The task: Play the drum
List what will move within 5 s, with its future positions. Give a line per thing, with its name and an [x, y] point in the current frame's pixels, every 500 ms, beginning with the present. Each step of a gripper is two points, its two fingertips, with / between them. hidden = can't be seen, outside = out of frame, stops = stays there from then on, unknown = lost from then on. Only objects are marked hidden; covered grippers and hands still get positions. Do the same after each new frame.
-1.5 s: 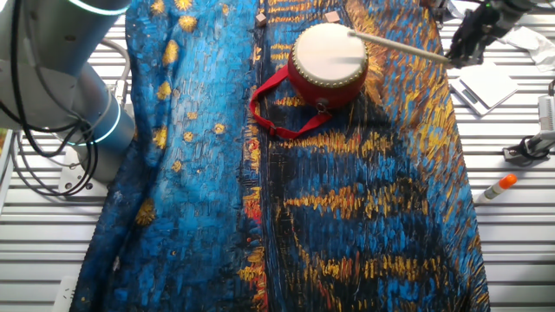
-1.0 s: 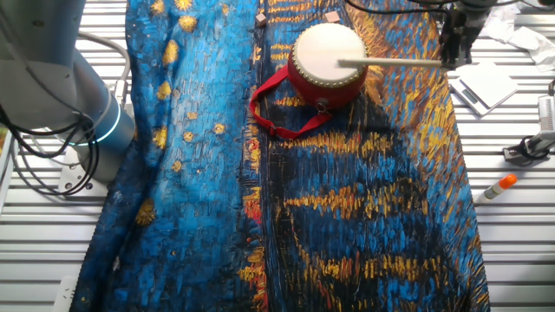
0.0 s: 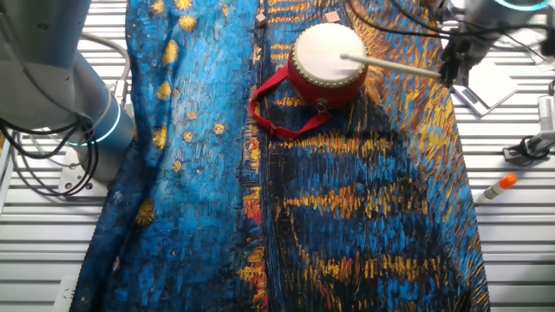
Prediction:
wooden drumstick: [395, 67] [394, 65] [393, 62] [392, 60] [394, 55] [396, 51] [396, 50] [394, 54] [394, 59] [400, 69] [403, 72]
gripper: [440, 81]/[439, 85] [439, 78]/[438, 83] [438, 76]/[438, 81] [437, 74]/[437, 79] [440, 75]/[439, 80] [438, 76]/[437, 81] [436, 71]/[436, 75] [439, 69]/[439, 74] [441, 71]/[441, 76] [444, 80]/[444, 85] [449, 88]/[449, 92]

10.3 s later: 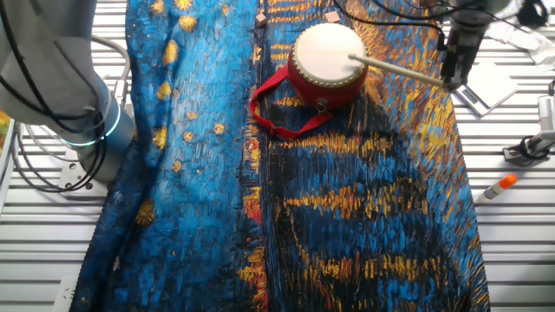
wooden drumstick: [402, 72] [406, 59] [410, 57] [407, 63] [402, 54] [400, 47] [396, 53] [394, 55] [392, 53] [391, 52] [389, 61]
gripper: [447, 87]/[447, 91] [443, 77]/[442, 82] [441, 81]/[440, 86] [443, 89]/[442, 94] [437, 75]/[436, 80] [437, 71]/[436, 76] [433, 77]/[432, 81] [425, 82]/[425, 86] [428, 70]/[427, 74] [429, 72]/[428, 77] [430, 80]/[429, 85]

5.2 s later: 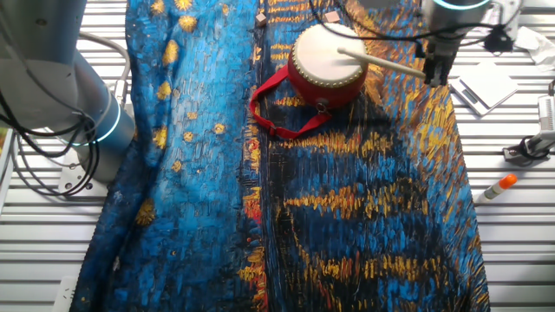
wooden drumstick: [388, 64] [383, 64] [390, 56] [394, 54] [390, 55] [388, 59] [388, 63] [387, 59] [393, 52] [403, 45] [404, 43]

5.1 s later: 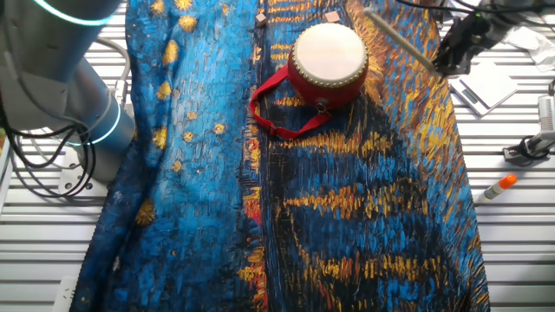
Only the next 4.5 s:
wooden drumstick: [403, 43] [399, 45] [396, 39] [395, 36] [400, 42] [395, 52] [399, 89] [414, 135] [421, 157] [424, 164]
gripper: [430, 73]/[430, 77] [430, 72]/[430, 77] [429, 63]/[429, 68] [434, 61]/[433, 65] [436, 71]/[435, 75] [436, 72]/[435, 76] [437, 67]/[436, 79] [432, 70]/[430, 89] [421, 85]/[421, 91] [420, 88]/[420, 88]

